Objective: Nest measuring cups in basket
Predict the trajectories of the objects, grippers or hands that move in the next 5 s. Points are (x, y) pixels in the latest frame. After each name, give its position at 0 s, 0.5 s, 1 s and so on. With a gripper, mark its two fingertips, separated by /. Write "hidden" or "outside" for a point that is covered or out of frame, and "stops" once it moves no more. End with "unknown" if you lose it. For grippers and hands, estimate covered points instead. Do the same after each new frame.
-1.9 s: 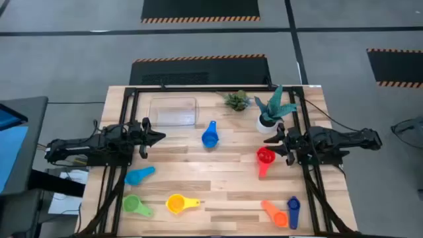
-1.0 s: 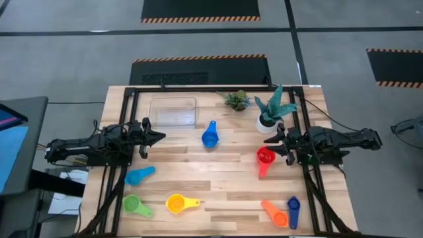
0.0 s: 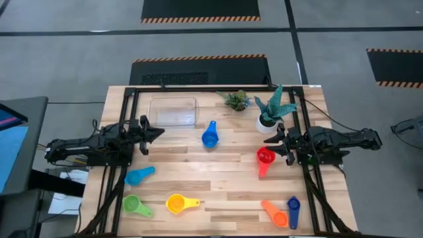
robot's left gripper: (165, 129)/(165, 129) (162, 122)/(162, 122) (162, 122)/(162, 122) (163, 121)/(163, 121) (152, 115)/(152, 115) (173, 121)/(173, 121) (193, 127)/(193, 127) (195, 129)/(195, 129) (193, 132)/(193, 132) stops
robot's right gripper: (266, 148)/(264, 142) (266, 148)/(264, 142) (270, 144)/(267, 138) (275, 130)/(272, 126) (300, 118)/(295, 112) (258, 142)/(258, 137) (265, 156)/(267, 152) (258, 160)/(262, 157) (259, 167)/(262, 164) (252, 156)/(255, 153) (254, 162)/(257, 160)

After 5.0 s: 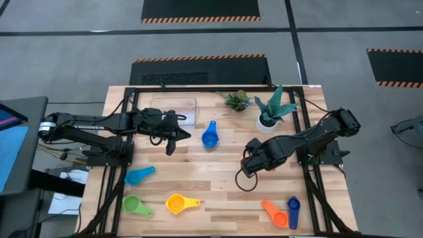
red measuring cup: (264, 157) (264, 157) (262, 158) hidden hidden hidden hidden hidden (177, 109) (178, 113) (177, 116)
robot's left gripper: (191, 135)/(191, 135) (191, 135)/(191, 135) (188, 137)/(188, 137) (189, 137)/(189, 137) (189, 137)/(189, 137) (181, 139)/(181, 139) (167, 153)/(167, 153) stops
robot's right gripper: (254, 162)/(257, 160) (252, 163)/(258, 156) (258, 157)/(266, 152) (262, 156)/(269, 151) (266, 153)/(266, 152) (237, 131)/(237, 131) (196, 86)/(196, 86) (181, 89)/(181, 88) (180, 106)/(180, 105) (181, 111)/(181, 110) (182, 112)/(182, 110)

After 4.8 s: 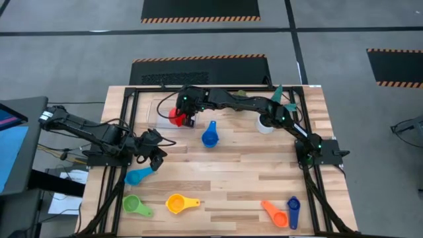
red measuring cup: (178, 115) (174, 116) (170, 118) (166, 119) (166, 119) (166, 119) (165, 119) (165, 119) (168, 119) (171, 120) (174, 120)
robot's left gripper: (167, 155)/(167, 155) (167, 155)/(167, 155) (167, 155)/(167, 155) (168, 133)/(168, 133) (166, 122)/(166, 122) (169, 117)/(169, 117) (165, 119)/(165, 119) (168, 118)/(168, 118) (173, 122)/(173, 122) (177, 122)/(177, 122) (173, 116)/(173, 116)
robot's right gripper: (181, 112)/(181, 110) (181, 114)/(183, 109) (180, 113)/(184, 106) (209, 124)/(212, 118) (232, 130)/(234, 126) (249, 134)/(252, 131) (251, 138)/(254, 135) (252, 137)/(255, 133) (257, 133)/(260, 129) (257, 131)/(259, 127) (256, 124)/(259, 120)

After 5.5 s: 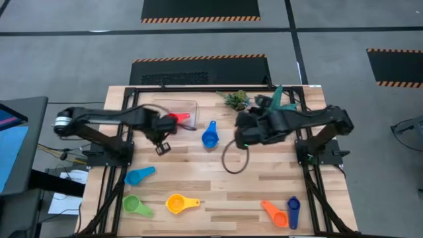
robot's left gripper: (163, 139)/(163, 139) (174, 151)/(174, 151) (167, 150)/(167, 150) (157, 141)/(157, 141) (158, 140)/(158, 140) (158, 141)/(158, 141) (158, 141)/(158, 141) (158, 141)/(158, 141) (159, 142)/(159, 142) stops
robot's right gripper: (245, 114)/(246, 110) (223, 129)/(223, 125) (220, 132)/(219, 128) (215, 141)/(214, 137) (218, 145)/(217, 141) (217, 138)/(217, 134) (209, 133)/(209, 129) (212, 144)/(210, 133) (212, 149)/(209, 139) (212, 151)/(209, 142) (211, 148)/(211, 147)

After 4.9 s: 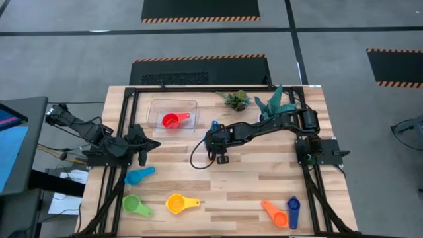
blue measuring cup: (211, 136) (204, 129) (180, 104) (174, 90) (171, 98) (172, 108) (173, 111) (175, 114) (175, 117) stops
robot's right gripper: (212, 150)/(212, 146) (196, 142)/(196, 142) (171, 111)/(171, 111) (165, 97)/(165, 96) (162, 99)/(162, 99) (164, 110)/(164, 110) (165, 119)/(165, 118) (166, 117)/(166, 117) (165, 120)/(166, 120) stops

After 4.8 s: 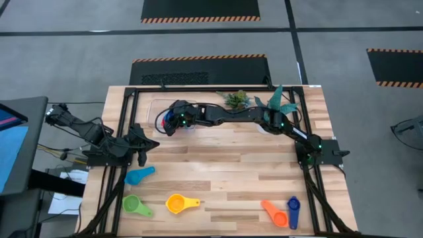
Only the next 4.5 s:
robot's left gripper: (160, 144)/(160, 144) (160, 144)/(160, 144) (160, 144)/(160, 144) (160, 146)/(160, 146) (167, 143)/(167, 143) (177, 165)/(177, 165) (181, 185)/(181, 185) (145, 182)/(145, 182) (133, 180)/(133, 180) (139, 176)/(139, 176)
robot's right gripper: (164, 121)/(167, 119) (164, 121)/(168, 118) (164, 127)/(167, 124) (181, 110)/(182, 109) (214, 110)/(215, 109) (239, 125)/(239, 124) (265, 145)/(265, 145) (273, 159)/(273, 159) (272, 161)/(272, 161) (271, 162)/(271, 162)

